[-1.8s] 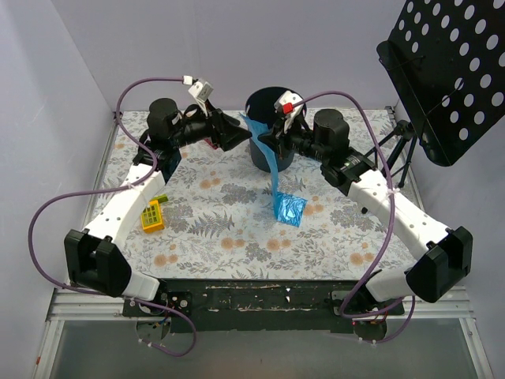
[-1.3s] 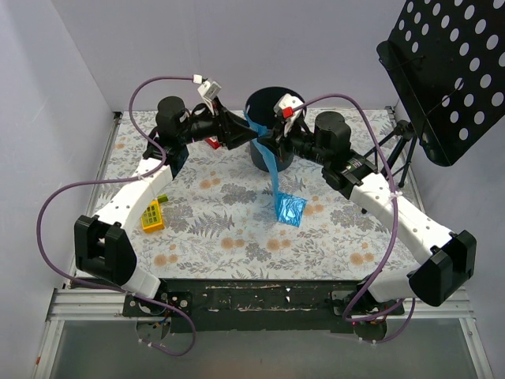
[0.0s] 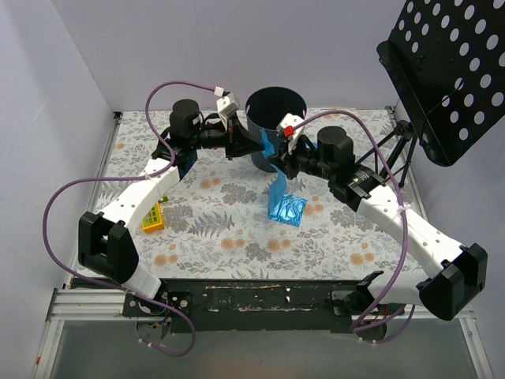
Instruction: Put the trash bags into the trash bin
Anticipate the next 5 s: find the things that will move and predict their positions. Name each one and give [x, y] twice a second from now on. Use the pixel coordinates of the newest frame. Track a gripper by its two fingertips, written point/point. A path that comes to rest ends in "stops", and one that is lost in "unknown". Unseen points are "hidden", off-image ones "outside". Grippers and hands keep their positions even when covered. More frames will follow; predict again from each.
robot's left gripper: [263, 144]/[264, 146] [258, 150]/[258, 152] [260, 156]/[261, 158] [257, 155]/[257, 157] [255, 159]/[255, 161] [254, 159]/[255, 161] [254, 159]/[255, 161] [250, 159]/[250, 162] [252, 159]/[252, 162] [251, 159]/[252, 161] [247, 157]/[248, 159]
robot's right gripper: [267, 158]/[267, 158] [267, 157]/[274, 148] [257, 159]/[261, 153] [259, 154]/[259, 154] [263, 153]/[265, 147] [253, 160]/[255, 152] [252, 156]/[252, 156] [264, 150]/[264, 150] [253, 160]/[254, 152] [250, 156]/[250, 156] [256, 152]/[256, 152]

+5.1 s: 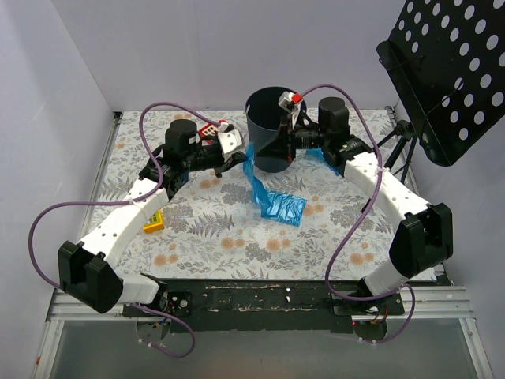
robot's left gripper: [247, 157]/[248, 159] [249, 160]/[249, 162] [243, 159]/[244, 162] [244, 162]/[245, 164] [246, 162]/[247, 164] [243, 161]/[244, 164] [243, 162]/[243, 164] [245, 162]/[246, 165] [236, 158]/[243, 172] [229, 146]/[236, 148] [245, 153]/[247, 152]
robot's right gripper: [256, 153]/[256, 153] [247, 157]/[248, 155] [253, 154]/[253, 154] [250, 157]/[252, 150] [245, 155]/[245, 155] [248, 152]/[248, 152] [250, 156]/[252, 149] [243, 156]/[243, 156] [245, 155]/[245, 155] [250, 155]/[250, 155] [249, 156]/[249, 156]

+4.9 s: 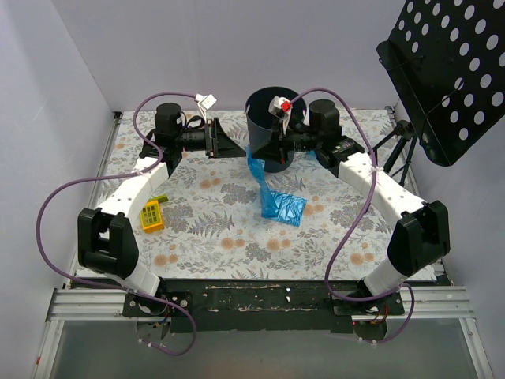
robot's left gripper: [244, 154]/[247, 153] [248, 153]/[249, 153] [246, 152]/[246, 152] [244, 152]/[245, 152] [244, 151]/[245, 151] [244, 152]/[244, 152] [240, 151]/[242, 152] [251, 154]/[253, 153] [253, 153]/[253, 153] [249, 155]/[251, 155] [256, 158]/[256, 158]
robot's right gripper: [251, 155]/[251, 155] [250, 156]/[250, 156] [253, 159]/[253, 159] [251, 162]/[254, 154] [242, 162]/[244, 153] [243, 157]/[243, 157] [253, 155]/[253, 155] [251, 157]/[251, 157] [251, 159]/[251, 159] stops

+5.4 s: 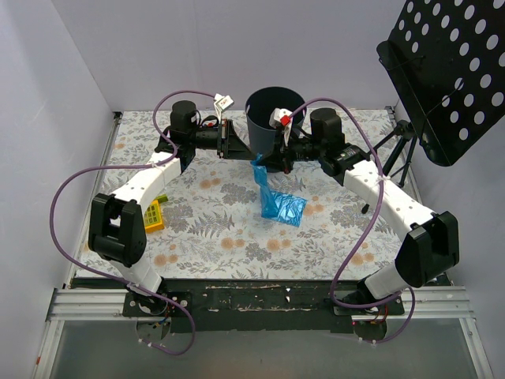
robot's left gripper: [257, 157]/[257, 157] [259, 156]/[261, 155] [260, 156]/[260, 156] [258, 156]/[260, 156] [260, 157]/[260, 157] [260, 157]/[260, 157] [261, 156]/[262, 156] [265, 155]/[265, 155] [258, 153]/[258, 153] [251, 156]/[251, 156] [246, 159]/[247, 159]
robot's right gripper: [256, 163]/[256, 163] [256, 163]/[256, 163] [258, 162]/[258, 162] [260, 162]/[260, 162] [260, 162]/[260, 162] [261, 161]/[261, 161] [261, 162]/[261, 162] [261, 162]/[261, 162] [264, 161]/[264, 161] [278, 155]/[278, 155] [281, 138]/[281, 138]

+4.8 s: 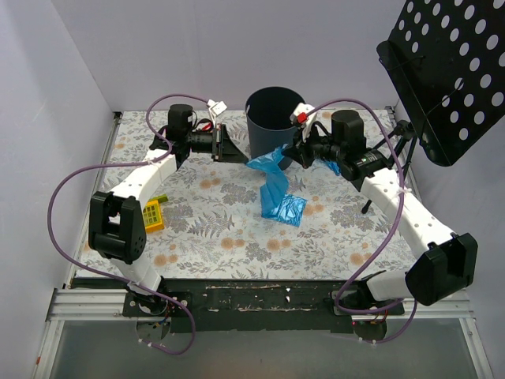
long blue trash bag: [277, 188] [274, 188] [271, 188] [270, 188] [272, 190] [272, 190] [272, 189] [275, 188] [273, 191] [271, 194] [265, 195]
robot's left gripper: [248, 160]/[249, 160] [241, 161]/[242, 161] [238, 132]/[242, 147] [252, 147]/[253, 149] [253, 153]/[254, 153] [252, 148]/[252, 149] [249, 147]/[250, 147] [243, 146]/[243, 146] [250, 149]/[250, 150] [254, 148]/[254, 149] [234, 147]/[241, 147]
robot's right gripper: [282, 151]/[282, 151] [278, 130]/[278, 130] [262, 144]/[262, 144] [256, 145]/[256, 145] [262, 140]/[268, 129] [251, 157]/[255, 143] [246, 153]/[246, 153] [256, 159]/[256, 159] [252, 159]/[252, 159] [244, 159]/[247, 147] [252, 170]/[257, 160]

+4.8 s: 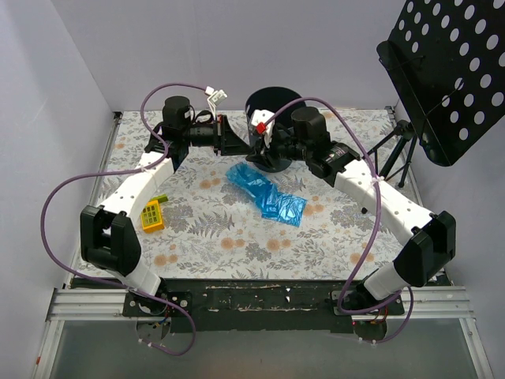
long blue trash bag: [266, 195] [264, 196] [265, 198] [263, 198] [263, 199] [267, 204] [271, 194] [274, 191] [276, 190] [278, 187] [280, 184]
robot's left gripper: [252, 150]/[253, 150] [189, 152]/[204, 148] [164, 161]/[180, 154] [166, 167]/[181, 161] [170, 168]/[184, 162] [171, 173]/[185, 167] [194, 175]/[205, 173] [210, 120]/[218, 131] [245, 135]/[247, 139] [248, 141]/[251, 146] [252, 121]/[256, 136]
robot's right gripper: [246, 157]/[248, 152] [240, 162]/[248, 156] [221, 172]/[234, 169] [232, 166]/[239, 165] [222, 173]/[234, 172] [228, 187]/[229, 187] [230, 170]/[230, 170] [236, 157]/[236, 157] [246, 148]/[246, 148] [261, 132]/[261, 132] [259, 137]/[259, 137]

